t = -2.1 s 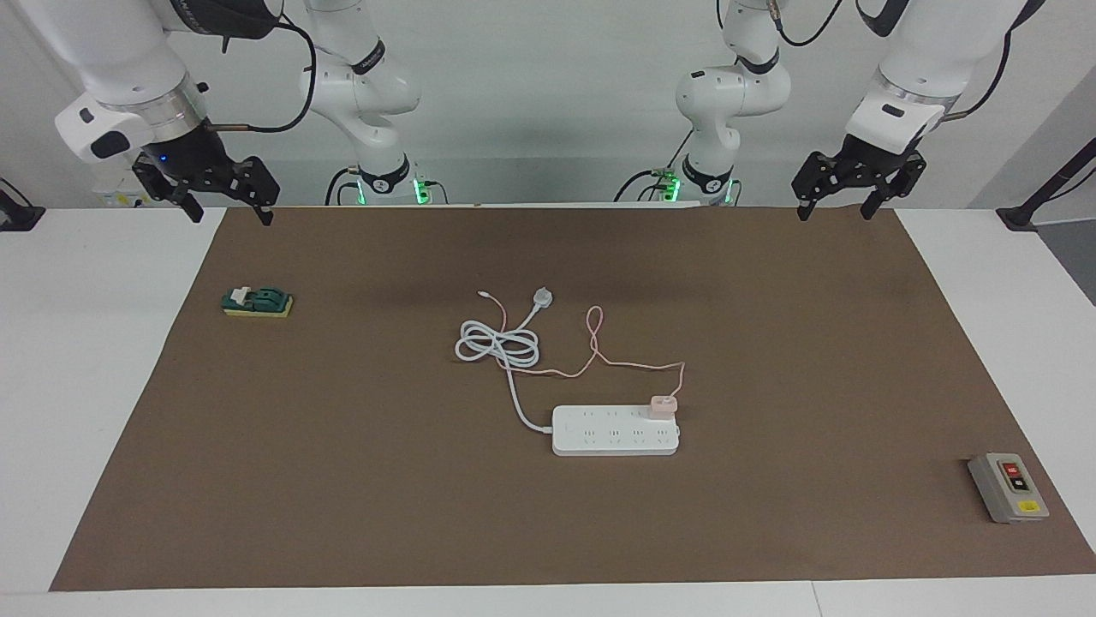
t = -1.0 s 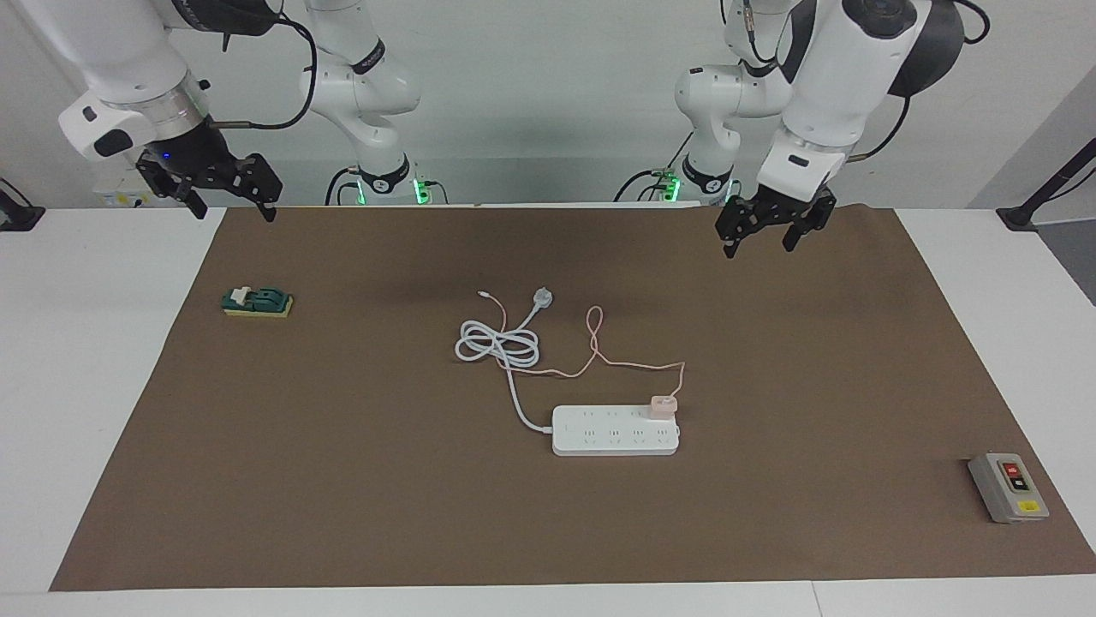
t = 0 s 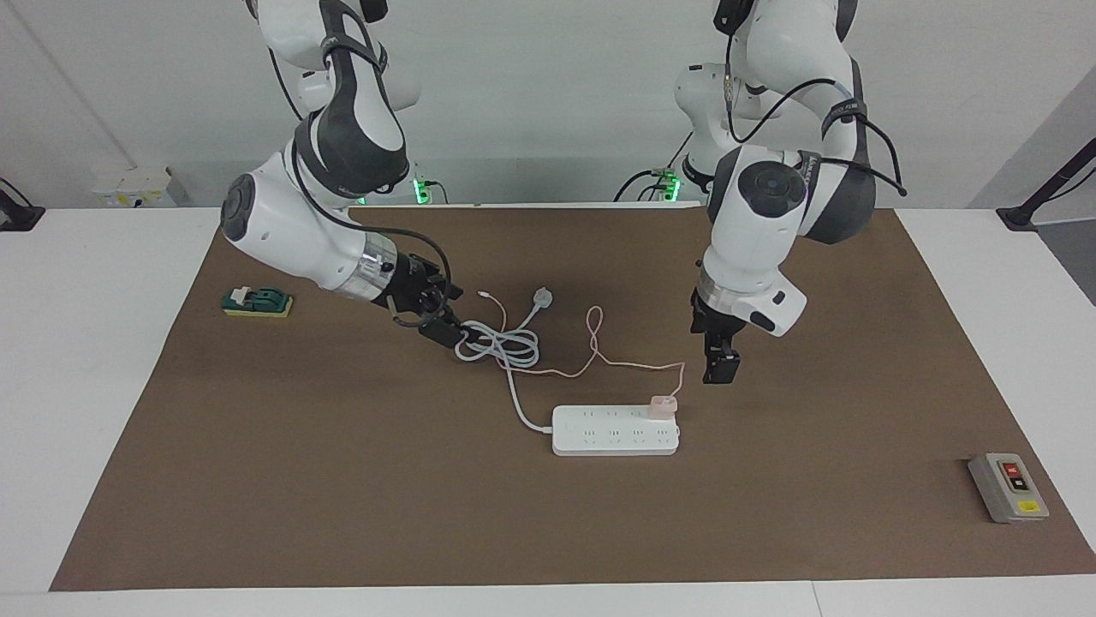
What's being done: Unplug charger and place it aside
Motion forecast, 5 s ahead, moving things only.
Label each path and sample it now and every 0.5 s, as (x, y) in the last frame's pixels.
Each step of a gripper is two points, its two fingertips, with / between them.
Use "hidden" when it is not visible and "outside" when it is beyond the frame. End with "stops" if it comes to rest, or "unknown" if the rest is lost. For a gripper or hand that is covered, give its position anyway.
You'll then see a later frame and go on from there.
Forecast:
pink charger: (663, 406) (663, 406) (663, 406) (663, 406) (663, 406) (663, 406) (663, 406) (663, 406) (663, 406) (677, 388) (704, 370)
robot's left gripper: (711, 379)/(698, 333) (692, 427)/(678, 380) (683, 430)/(670, 383) (677, 428)/(664, 382) (673, 427)/(661, 384) (666, 423)/(655, 380) (663, 417)/(656, 386) (662, 415)/(659, 400) (662, 414)/(660, 399) (677, 389)/(678, 373) (701, 373)/(708, 360)
robot's right gripper: (459, 297)/(475, 336) (546, 344)/(554, 389) (566, 369)/(574, 414) (568, 383)/(576, 428) (570, 397)/(578, 442) (570, 405)/(578, 450) stops

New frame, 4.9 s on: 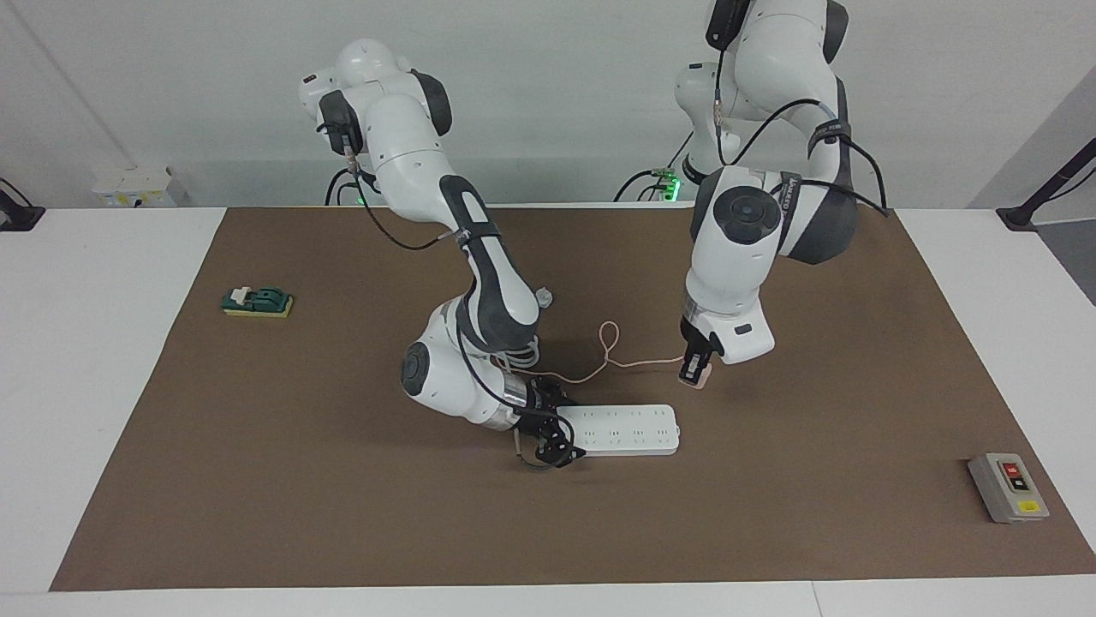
pink charger: (695, 375) (734, 351) (772, 322) (763, 311) (772, 309) (778, 317) stops
robot's left gripper: (691, 381)/(696, 366) (746, 341)/(762, 334) (769, 311)/(786, 312) (754, 306)/(769, 309) (767, 298)/(799, 302) (819, 288)/(865, 291) (849, 264)/(902, 265) (816, 255)/(865, 248) (816, 233)/(865, 224) (819, 224)/(870, 216) (804, 227)/(857, 222)
robot's right gripper: (573, 409)/(580, 452) (565, 403)/(573, 449) (505, 377)/(511, 427) (434, 333)/(446, 378) (335, 300)/(372, 327) (235, 283)/(296, 288) (161, 235)/(231, 232) (188, 198)/(256, 194) (187, 213)/(253, 212) (187, 218)/(253, 217) (192, 205)/(257, 204)

